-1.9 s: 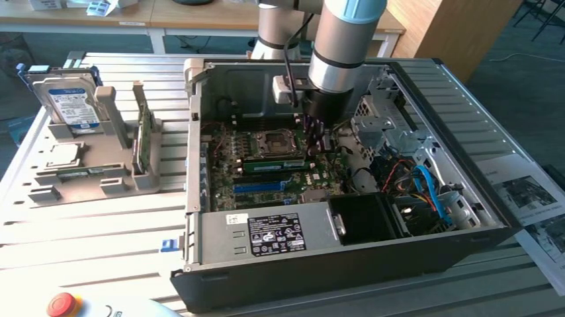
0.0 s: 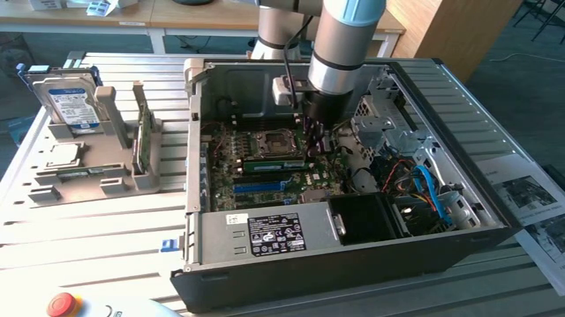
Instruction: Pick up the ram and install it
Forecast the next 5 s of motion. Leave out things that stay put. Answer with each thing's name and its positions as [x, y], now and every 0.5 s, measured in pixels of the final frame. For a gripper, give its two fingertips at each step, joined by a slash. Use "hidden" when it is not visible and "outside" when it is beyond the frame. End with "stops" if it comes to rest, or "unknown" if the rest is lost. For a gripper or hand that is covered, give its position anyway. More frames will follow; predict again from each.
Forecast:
gripper: [308, 160]/[308, 160] [308, 160]/[308, 161] [308, 160]/[308, 160] [308, 158]/[308, 158] [309, 156]/[309, 156] [309, 155]/[309, 155] [309, 155]/[309, 155] [307, 155]/[307, 155] [302, 155]/[302, 155] [296, 155]/[296, 155] [291, 155]/[291, 155]

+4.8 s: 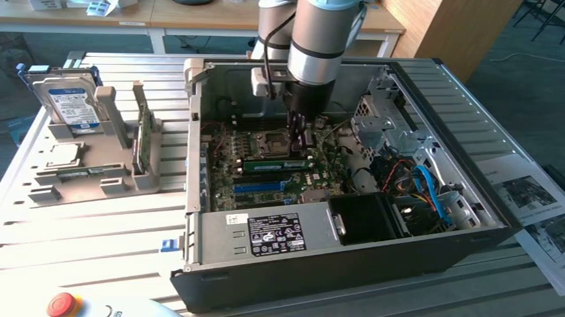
gripper: [293, 155]/[293, 155] [287, 155]/[287, 155] [281, 155]/[281, 155] [276, 155]/[276, 155] [272, 155]/[272, 155] [272, 155]/[272, 155] [272, 156]/[272, 156] stops

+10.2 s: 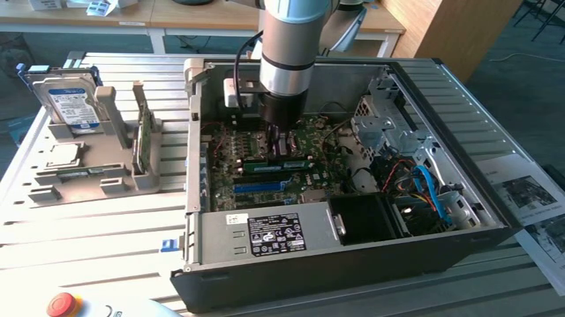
gripper: [271, 163]/[271, 163] [271, 164]/[271, 164] [271, 164]/[271, 164] [272, 163]/[272, 163] [272, 162]/[272, 162] [272, 161]/[272, 161] [272, 158]/[272, 158] [273, 155]/[273, 155] [273, 152]/[273, 152] [274, 149]/[274, 149] [274, 145]/[274, 145]

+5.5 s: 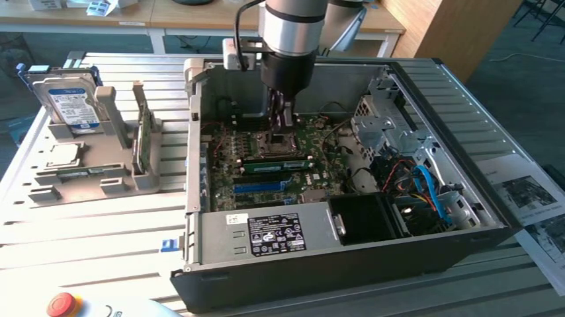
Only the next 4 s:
gripper: [275, 141]/[275, 141] [275, 137]/[275, 137] [276, 132]/[276, 132] [276, 129]/[276, 129] [277, 125]/[277, 125] [278, 121]/[278, 121] stops

